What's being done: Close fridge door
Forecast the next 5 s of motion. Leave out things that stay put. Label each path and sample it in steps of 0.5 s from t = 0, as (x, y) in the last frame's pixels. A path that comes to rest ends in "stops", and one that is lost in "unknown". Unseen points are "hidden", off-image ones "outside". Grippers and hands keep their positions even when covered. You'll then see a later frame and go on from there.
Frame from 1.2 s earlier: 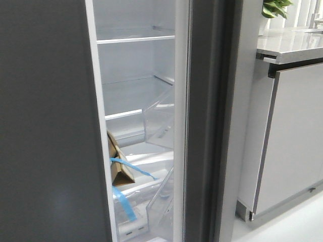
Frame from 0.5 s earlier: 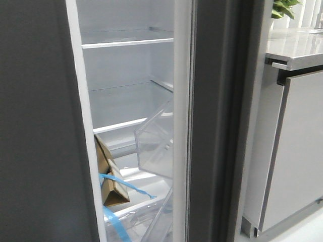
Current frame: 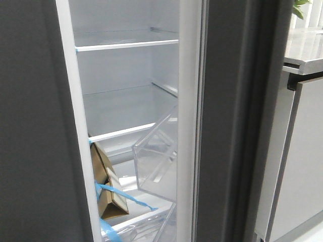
dark gray fridge door: (227, 121) (233, 121) (237, 121) (237, 121) (237, 121) (234, 121) (214, 121) (190, 121) (168, 121) (147, 121) (146, 121)

